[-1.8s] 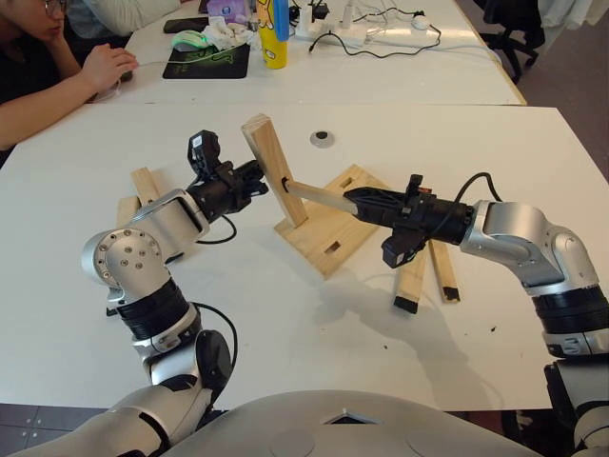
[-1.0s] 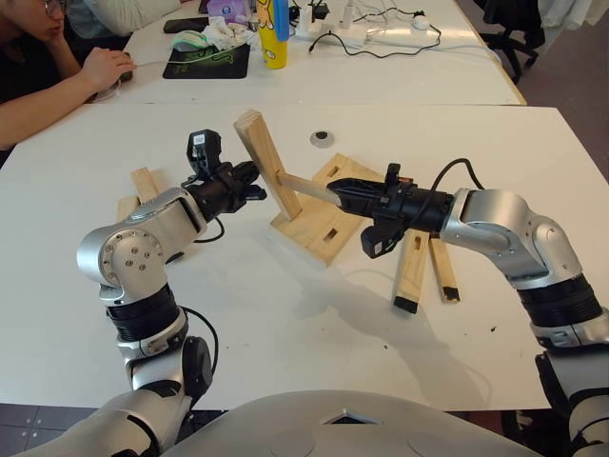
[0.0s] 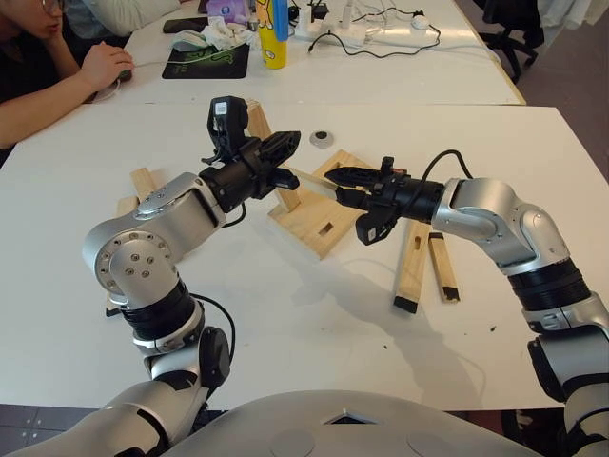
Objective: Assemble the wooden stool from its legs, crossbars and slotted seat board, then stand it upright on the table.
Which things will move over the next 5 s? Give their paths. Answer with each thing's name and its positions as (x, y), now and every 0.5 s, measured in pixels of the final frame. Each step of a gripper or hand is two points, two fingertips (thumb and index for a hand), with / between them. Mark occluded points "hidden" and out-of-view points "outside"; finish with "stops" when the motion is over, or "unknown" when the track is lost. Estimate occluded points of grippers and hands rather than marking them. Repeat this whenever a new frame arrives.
short wooden crossbar: (313, 184) (304, 206) (289, 220) (289, 220) (289, 220) (290, 218) (291, 216) (296, 210) (315, 187) (321, 175) (318, 174)
left gripper: (301, 134)/(290, 132) (294, 121)/(283, 119) (282, 105)/(272, 103) (245, 90)/(233, 88) (236, 94)/(223, 92) (240, 94)/(228, 93) (244, 95)/(232, 93) (240, 93)/(228, 91) (202, 75)/(190, 74) (199, 82)/(188, 81) (214, 97)/(204, 96)
right gripper: (324, 175)/(335, 193) (333, 175)/(340, 195) (340, 176)/(343, 198) (337, 182)/(332, 208) (327, 195)/(321, 217) (325, 201)/(320, 220) (322, 207)/(319, 223) (325, 207)/(323, 221) (349, 183)/(348, 200) (355, 174)/(355, 191) (351, 176)/(350, 193)
hand on the left: (43, 40)/(58, 21) (29, 37)/(42, 18) (30, 37)/(44, 18) (38, 38)/(53, 19) (34, 38)/(50, 19) (36, 40)/(52, 21) (38, 41)/(54, 23) stops

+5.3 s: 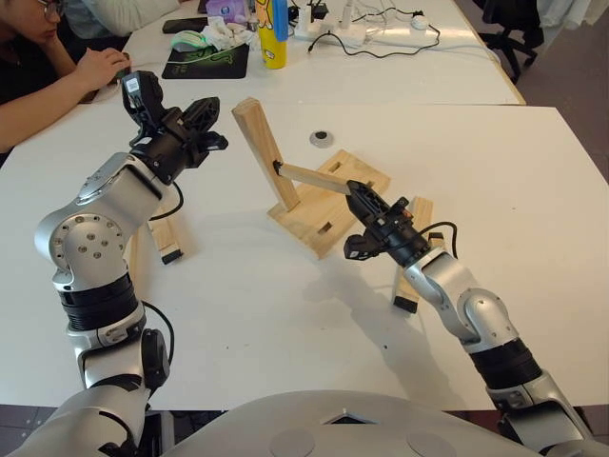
slotted wooden seat board: (328, 202) (326, 199) (321, 196) (313, 196) (313, 196) (314, 196) (319, 196) (327, 196) stops
wooden stool leg: (266, 155) (267, 151) (262, 144) (246, 143) (247, 143) (249, 142) (254, 147) (265, 154) stops
short wooden crossbar: (316, 179) (314, 175) (309, 168) (302, 168) (309, 160) (334, 130) (352, 123) (353, 133) (329, 158) (321, 172) (316, 177)
left gripper: (218, 99)/(207, 98) (237, 104)/(226, 103) (240, 103)/(230, 102) (245, 102)/(235, 101) outside (185, 169)/(176, 167) (258, 200)/(251, 196) (272, 207)/(264, 203) (254, 190)/(246, 186) (253, 150)/(244, 144) (253, 132)/(244, 127)
right gripper: (347, 181)/(346, 197) (345, 177)/(344, 193) (339, 171)/(339, 188) (332, 170)/(332, 188) (340, 165)/(338, 183) (366, 140)/(357, 158) (384, 136)/(373, 154) (387, 143)/(379, 162) (365, 164)/(361, 182) (354, 177)/(351, 193) (348, 181)/(345, 197)

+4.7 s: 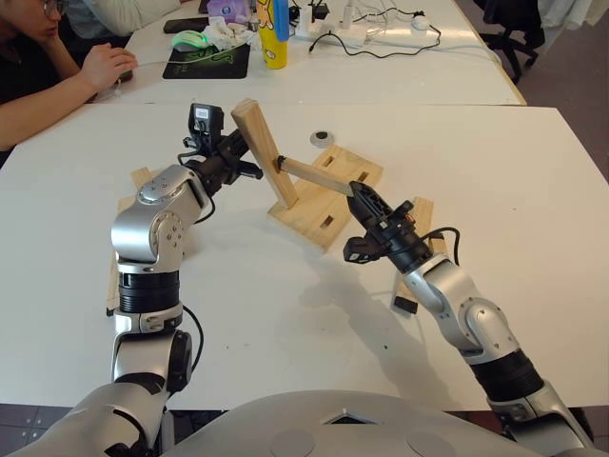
slotted wooden seat board: (325, 196) (325, 196) (325, 196) (322, 195) (319, 194) (311, 190) (305, 188) (313, 189) (323, 191) stops
wooden stool leg: (265, 154) (265, 154) (265, 154) (264, 154) (264, 154) (257, 152) (250, 150) (267, 156) (283, 169) stops
short wooden crossbar: (318, 177) (314, 176) (313, 179) (311, 178) (308, 178) (300, 175) (294, 172) (313, 176) (332, 180) stops
left gripper: (253, 133)/(244, 128) (253, 131)/(244, 127) (253, 131)/(244, 127) (252, 130)/(242, 125) (251, 125)/(242, 120) (243, 121)/(234, 117) (237, 119)/(227, 115) (255, 128)/(245, 124) (266, 124)/(256, 122) (227, 120)/(214, 120) (181, 156)/(168, 158)
right gripper: (350, 182)/(347, 197) (346, 181)/(344, 196) (345, 184)/(343, 199) (342, 183)/(340, 198) (339, 182)/(337, 197) (329, 176)/(329, 192) (321, 173)/(323, 189) (301, 187)/(303, 202) (297, 184)/(299, 204) (444, 101)/(488, 84) (453, 121)/(493, 110)

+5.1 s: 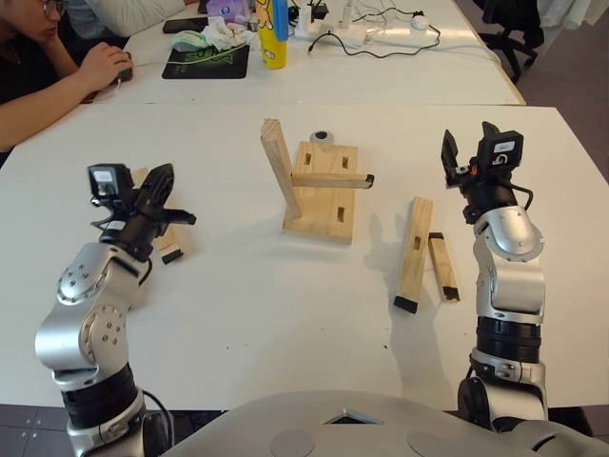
wooden stool leg: hidden (123, 254) (123, 254) (123, 254) (122, 254) (123, 254) (117, 234) (102, 144) (222, 9) (296, 31) (335, 46)
left gripper: (171, 165)/(159, 168) (130, 220)/(105, 228) (128, 239)/(101, 245) (125, 257)/(98, 262) (129, 262)/(102, 268) (137, 267)/(106, 273) (132, 253)/(102, 259) (125, 163)/(87, 170) (247, 11)/(195, 11) (315, 46)/(266, 40) (347, 74)/(301, 62)
right gripper: (447, 129)/(484, 122) (443, 148)/(479, 143) (440, 161)/(468, 156) (437, 174)/(457, 170) (441, 180)/(446, 181) (437, 178)/(442, 179) (440, 172)/(446, 172) (457, 113)/(465, 114) (443, 0)/(460, 0) (402, 0)/(431, 0) (391, 0)/(426, 0)

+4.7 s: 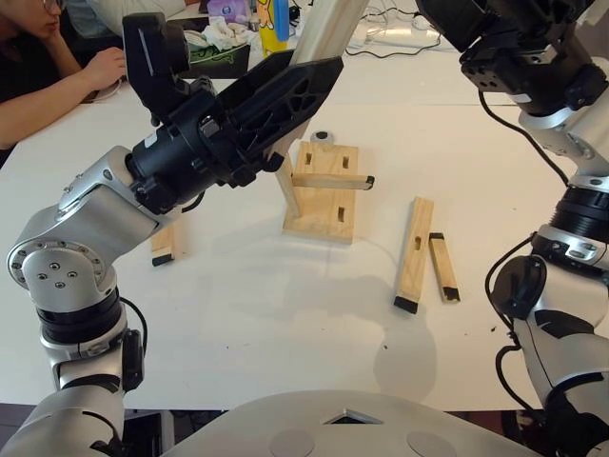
wooden stool leg: (281, 169) (281, 169) (281, 169) (281, 169) (281, 169) (281, 169) (281, 169) (277, 167) (272, 166) stops
short wooden crossbar: (331, 180) (331, 180) (331, 181) (330, 183) (330, 183) (330, 183) (330, 183) (327, 183) (322, 184) stops
wooden stool leg: (325, 40) (342, 50) (358, 60) (361, 69) (357, 71) (373, 74) (447, 61) (442, 95) (417, 141) (392, 187) (395, 167)
left gripper: (343, 60)/(294, 51) (350, 83)/(305, 70) (357, 105)/(316, 88) (354, 121)/(316, 97) (342, 111)/(308, 85) (306, 57)/(278, 36) (232, 18)/(203, 10) (228, 30)/(201, 25) (243, 55)/(216, 51) (257, 80)/(231, 76) (252, 77)/(226, 74)
right gripper: (385, 0)/(419, 0) (394, 0)/(432, 0) (403, 0)/(445, 0) (410, 0)/(451, 0) (412, 0)/(444, 0) (409, 10)/(435, 7) (431, 63)/(444, 42) (417, 108)/(428, 85) (395, 150)/(404, 130) (373, 193)/(381, 174) (375, 173)/(384, 155)

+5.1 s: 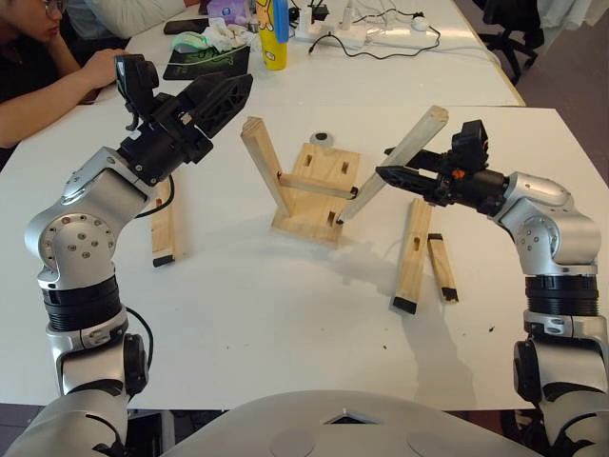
slotted wooden seat board: (318, 192) (317, 192) (316, 192) (315, 191) (314, 189) (308, 187) (302, 185) stops
wooden stool leg: (267, 167) (265, 165) (262, 164) (260, 162) (258, 160) (253, 157) (247, 153) (245, 151) stops
short wooden crossbar: (318, 186) (315, 185) (312, 184) (310, 182) (309, 180) (301, 178) (294, 175) (292, 173) stops
wooden stool leg: (396, 163) (390, 166) (384, 168) (379, 171) (378, 171) (376, 178) (369, 176) (363, 172) (359, 171) (353, 171) (348, 169)
left gripper: (251, 76)/(225, 73) (251, 81)/(226, 78) (251, 86)/(227, 83) (250, 90)/(228, 87) (252, 91)/(229, 89) (252, 95)/(229, 93) (249, 100)/(225, 99) (245, 110)/(215, 111) (237, 112)/(210, 113) (235, 112)/(209, 114) (232, 115)/(205, 117)
right gripper: (376, 169)/(384, 151) (370, 173)/(380, 154) (365, 176)/(375, 156) (360, 178)/(371, 158) (359, 179)/(369, 157) (358, 188)/(367, 165) (351, 187)/(360, 165) (344, 182)/(354, 161) (341, 182)/(351, 160) (334, 183)/(344, 160) (328, 182)/(339, 159)
hand on the left: (41, 42)/(57, 23) (36, 43)/(53, 25) (31, 44)/(49, 27) (26, 42)/(44, 26) (19, 31)/(36, 13) (26, 31)/(42, 13) (32, 34)/(49, 16) (34, 34)/(50, 16) (35, 34)/(51, 16) (39, 31)/(53, 13) (39, 31)/(53, 13)

